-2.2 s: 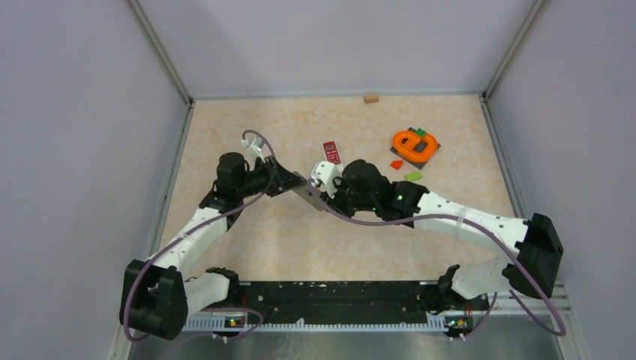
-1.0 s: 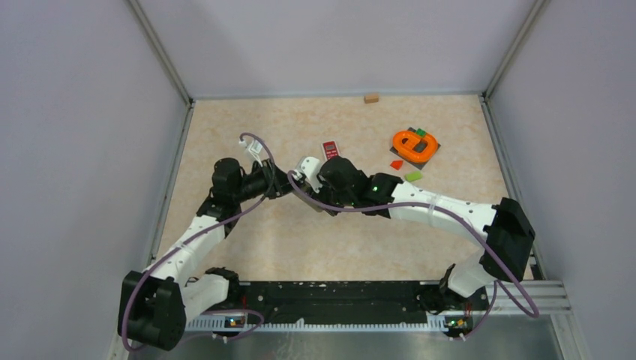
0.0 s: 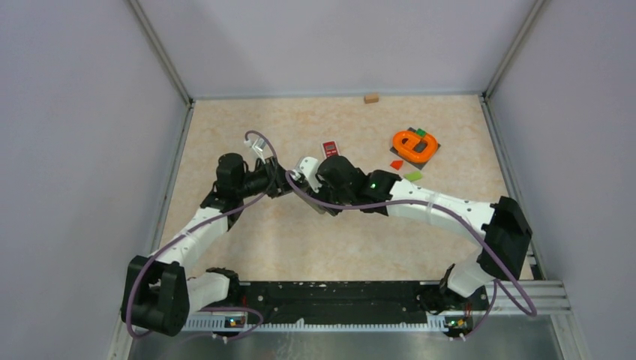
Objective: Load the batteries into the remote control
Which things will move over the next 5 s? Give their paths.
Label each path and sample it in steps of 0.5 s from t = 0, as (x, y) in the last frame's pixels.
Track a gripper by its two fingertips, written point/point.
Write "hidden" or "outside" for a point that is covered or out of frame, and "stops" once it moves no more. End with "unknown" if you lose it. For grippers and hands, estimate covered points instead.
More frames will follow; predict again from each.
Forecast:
grey remote control: (310, 196) (310, 196) (310, 198) (310, 199) (311, 198) (300, 197) (277, 200) (270, 201) (270, 201) (273, 200) (279, 198)
small grey battery cover: hidden hidden hidden hidden (330, 258) (325, 265) (321, 271) (321, 271) (323, 270) (344, 245) (362, 222)
robot's left gripper: (305, 184)/(308, 183) (306, 183)/(308, 181) (307, 185)/(309, 182) (307, 186)/(307, 184) (307, 186)/(307, 183) (295, 184)/(297, 181) (267, 192)/(271, 188) (260, 191)/(264, 187) (262, 191)/(265, 187) (263, 191)/(266, 187) (270, 187)/(273, 184)
robot's right gripper: (320, 205)/(323, 199) (319, 206)/(322, 201) (320, 210)/(324, 203) (317, 215)/(324, 200) (313, 213)/(328, 191) (330, 202)/(345, 193) (313, 258)/(326, 238) (306, 274)/(316, 252) (314, 265)/(318, 256) (348, 219)/(355, 218) (363, 205)/(383, 210)

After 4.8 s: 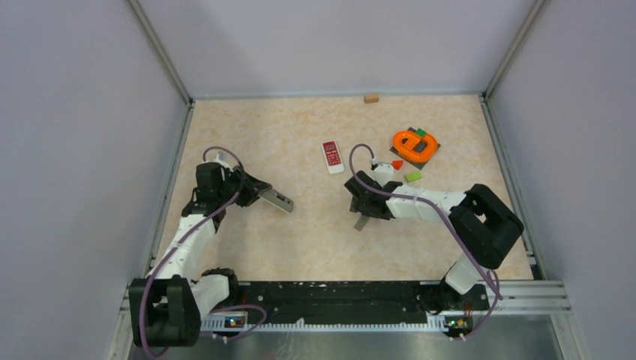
grey remote control: (275, 199) (284, 198) (289, 200) (294, 203) (290, 201) (292, 201) (302, 204) (323, 208) (328, 203) stops
small grey battery cover: (362, 222) (362, 222) (362, 225) (365, 241) (365, 241) (365, 241) (365, 241) hidden hidden hidden hidden
robot's left gripper: (267, 189)/(270, 185) (277, 187)/(280, 184) (281, 189)/(284, 186) (289, 191)/(292, 188) (284, 189)/(287, 187) (286, 190)/(289, 187) (292, 192)/(295, 190) (322, 195)/(324, 194) (328, 188)/(330, 187) stops
robot's right gripper: (359, 206)/(380, 210) (360, 205)/(381, 204) (364, 213)/(379, 209) (371, 237)/(381, 232) (360, 244)/(375, 233) (363, 250)/(373, 243) (367, 243)/(372, 239) (352, 217)/(356, 212) (345, 214)/(349, 209) (340, 212)/(344, 207) (338, 212)/(343, 207)

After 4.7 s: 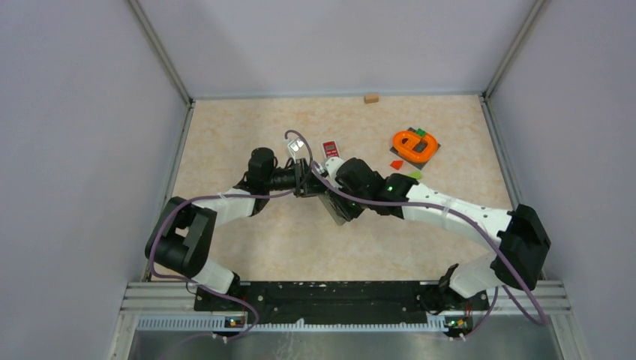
grey remote control: (331, 204) (331, 203) (331, 202) (331, 201) (332, 201) (333, 200) (333, 199) (335, 200) (335, 200) (335, 186) (335, 180)
small grey battery cover: hidden hidden hidden hidden hidden hidden hidden hidden (340, 206) (341, 191) (341, 186)
robot's left gripper: (331, 191)/(333, 190) (331, 189)/(333, 188) (331, 189)/(333, 188) (331, 189)/(333, 188) (332, 188)/(333, 187) (331, 187)/(333, 186) (332, 185)/(334, 184) (332, 186)/(334, 184) (331, 187)/(333, 184) (331, 171)/(332, 168) (330, 167)/(331, 164)
robot's right gripper: (338, 212)/(343, 207) (339, 213)/(344, 208) (341, 214)/(345, 209) (341, 213)/(345, 209) (340, 211)/(345, 207) (339, 209)/(344, 205) (336, 210)/(344, 203) (333, 211)/(346, 200) (331, 196)/(354, 186) (345, 191)/(362, 200) (346, 178)/(355, 187)

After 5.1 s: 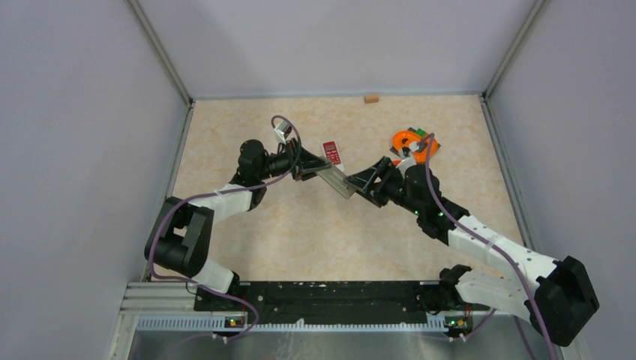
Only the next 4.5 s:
grey remote control: (335, 179) (332, 177) (332, 179) (328, 190) (324, 186) (348, 179) (359, 196) (365, 199) stops
small grey battery cover: (341, 185) (338, 182) (338, 187) (333, 199) (328, 197) (350, 188) (359, 204) (365, 207) stops
robot's left gripper: (330, 166)/(330, 163) (328, 164)/(329, 161) (327, 166)/(328, 163) (325, 177)/(325, 176) (323, 175)/(323, 177) (287, 159)/(306, 157) (269, 179)/(293, 172) (254, 182)/(280, 176) (229, 175)/(257, 168) (202, 181)/(233, 171)
robot's right gripper: (346, 178)/(354, 187) (344, 180)/(349, 185) (340, 179)/(354, 185) (326, 194)/(335, 186) (321, 191)/(323, 189) (347, 178)/(352, 179) (359, 197)/(363, 197) (362, 197)/(380, 201) (400, 168)/(429, 177) (477, 153)/(510, 171)

